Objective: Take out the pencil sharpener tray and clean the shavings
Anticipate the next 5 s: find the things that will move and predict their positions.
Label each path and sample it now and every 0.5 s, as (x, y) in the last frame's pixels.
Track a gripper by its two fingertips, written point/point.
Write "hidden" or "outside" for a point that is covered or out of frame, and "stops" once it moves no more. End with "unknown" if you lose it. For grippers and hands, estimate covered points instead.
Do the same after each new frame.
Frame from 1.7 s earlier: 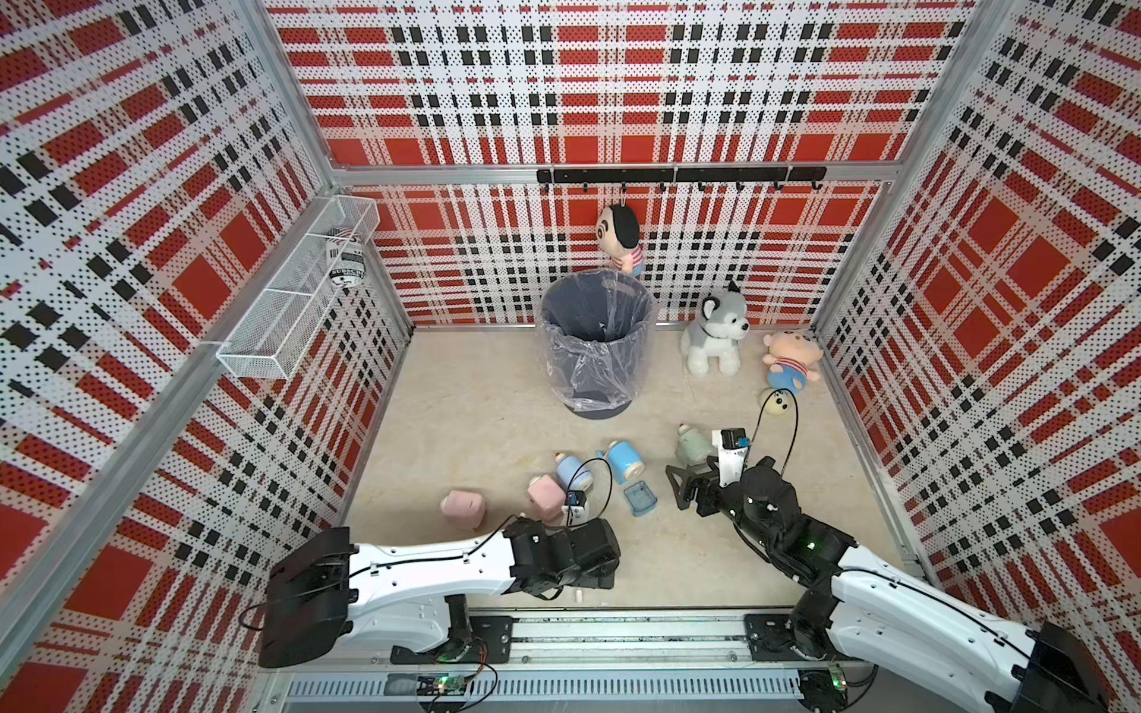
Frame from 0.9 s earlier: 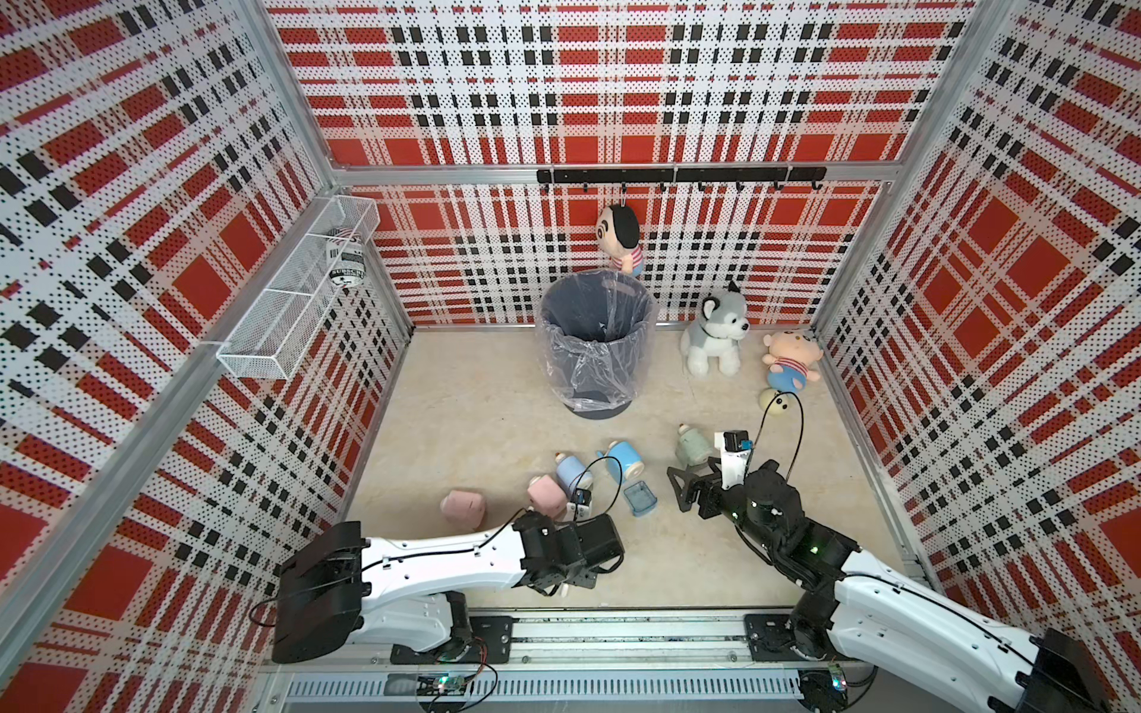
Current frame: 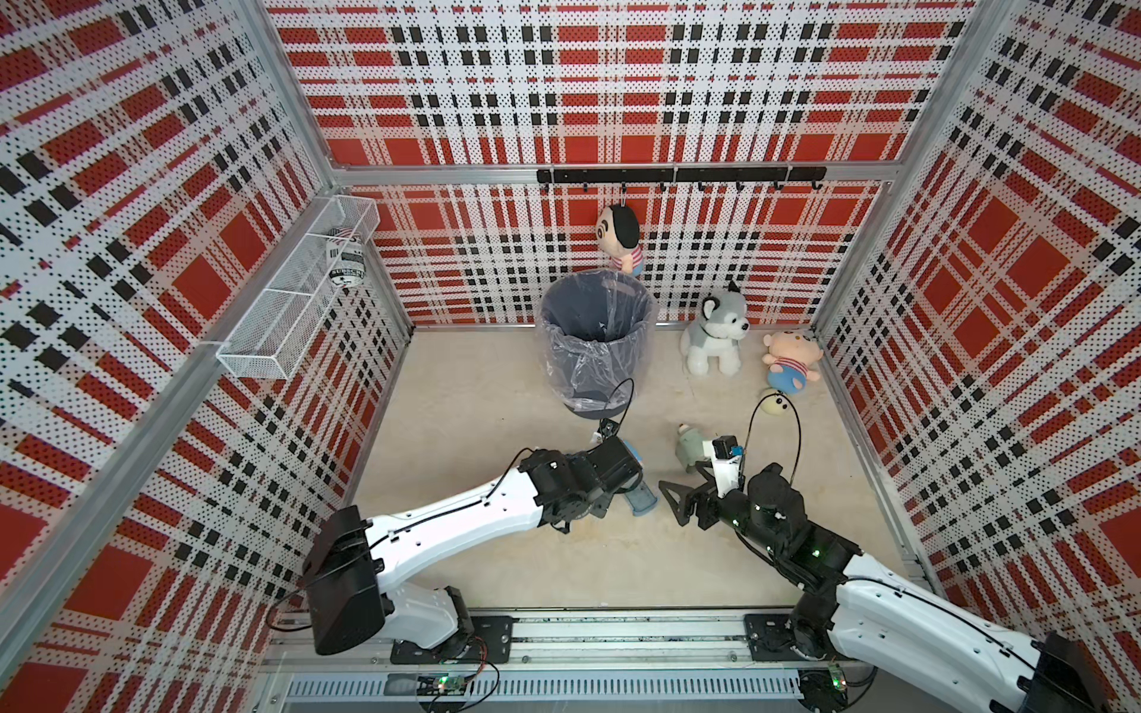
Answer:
pink pencil sharpener: hidden (581, 437) (580, 456) (582, 490) (585, 511) stops
translucent pink shavings tray: hidden (590, 433) (590, 455) (592, 491) (596, 513) stops
robot's left gripper: (575, 473)/(603, 485) (569, 432)/(594, 448) (566, 446)/(584, 471) (575, 482)/(587, 514) (579, 494)/(588, 529) stops
robot's right gripper: (661, 483)/(696, 465) (647, 488)/(679, 462) (630, 511)/(649, 474) (618, 508)/(623, 455) (610, 528)/(603, 480) (607, 533)/(601, 497) (607, 534)/(602, 502) (611, 537)/(606, 505) (612, 536)/(608, 504) (617, 535)/(613, 501) (607, 537)/(601, 494)

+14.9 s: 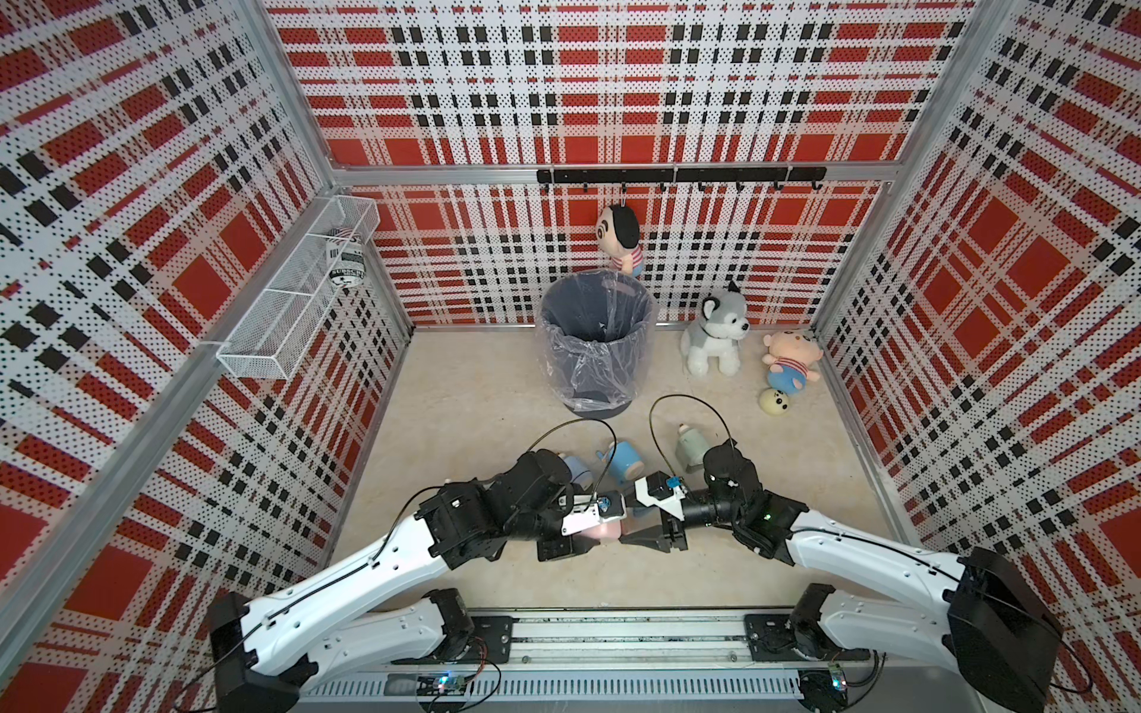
robot's right gripper: (621, 537)/(618, 506) (621, 540)/(618, 509) (625, 538)/(623, 505) (619, 546)/(617, 516) (626, 556)/(625, 527) (627, 552)/(628, 525) (623, 561)/(629, 520) (604, 553)/(613, 504) (605, 551)/(606, 531) (602, 556)/(606, 516) (602, 557)/(605, 517)

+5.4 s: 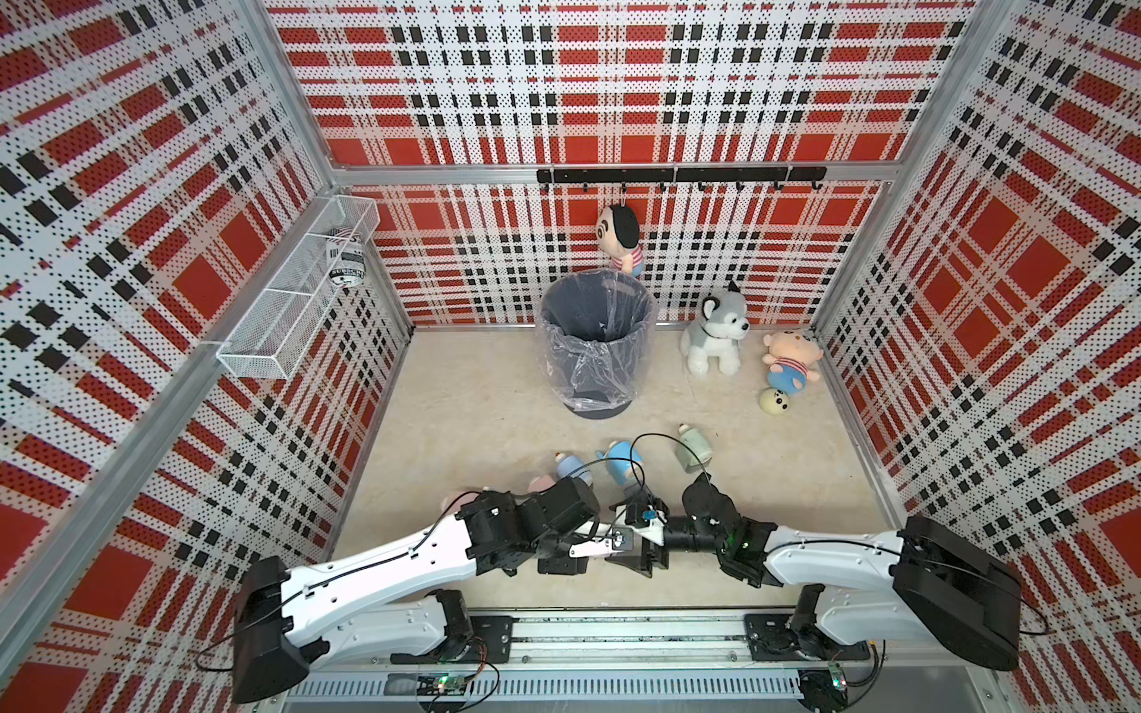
translucent pink shavings tray: (617, 544) (620, 547) (627, 549) (628, 556) (628, 562) (638, 554) (637, 552) (636, 551) (636, 539) (631, 531) (629, 529)
robot's left gripper: (585, 523)/(584, 557) (587, 524)/(585, 559) (586, 524)/(584, 558) (597, 527)/(594, 561) (578, 521)/(580, 554) (574, 520)/(576, 552) (575, 525)/(578, 556) (582, 518)/(587, 556) (593, 499)/(603, 552) (597, 460)/(630, 502) (554, 423)/(603, 437)
robot's right gripper: (606, 562)/(609, 513) (609, 564)/(611, 521) (608, 562)/(610, 530) (624, 568)/(627, 537) (623, 577)/(624, 543) (619, 554)/(631, 520) (638, 574)/(657, 544) (642, 574)/(665, 545) (640, 558)/(667, 532) (649, 528)/(684, 513) (638, 554)/(680, 536)

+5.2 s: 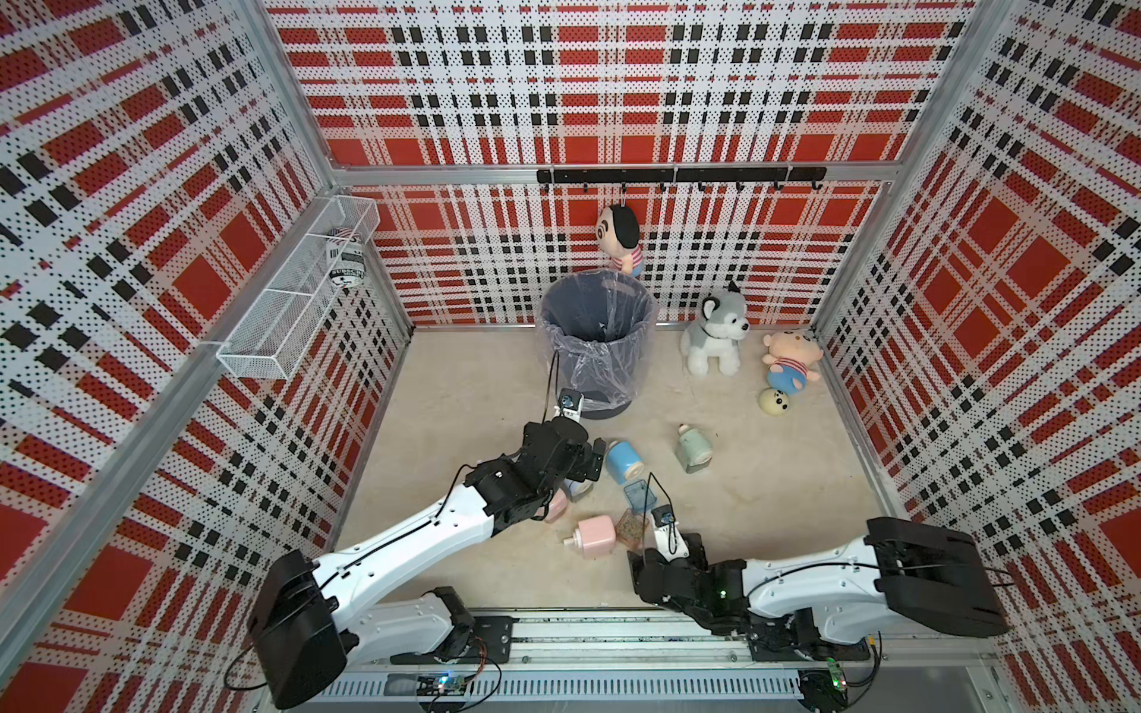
translucent pink shavings tray: (629, 529) (606, 547) (623, 542) (639, 532) (638, 529) (634, 530) (639, 525) (644, 474) (599, 381) (585, 312) (588, 288)
robot's left gripper: (551, 429)/(599, 441) (553, 424)/(601, 436) (555, 426)/(603, 438) (555, 426)/(603, 437) (552, 424)/(601, 434) (545, 419)/(594, 427) (546, 417)/(594, 424) (543, 398)/(591, 399) (527, 382)/(569, 374) (518, 387)/(558, 379) (514, 392)/(553, 383)
robot's right gripper: (630, 554)/(673, 538) (602, 541)/(649, 535) (619, 533)/(666, 536) (634, 542)/(680, 536) (621, 533)/(658, 526) (630, 537)/(661, 530) (633, 545)/(658, 537) (635, 485)/(661, 478) (592, 386)/(615, 382) (572, 311)/(587, 325) (577, 271)/(575, 299)

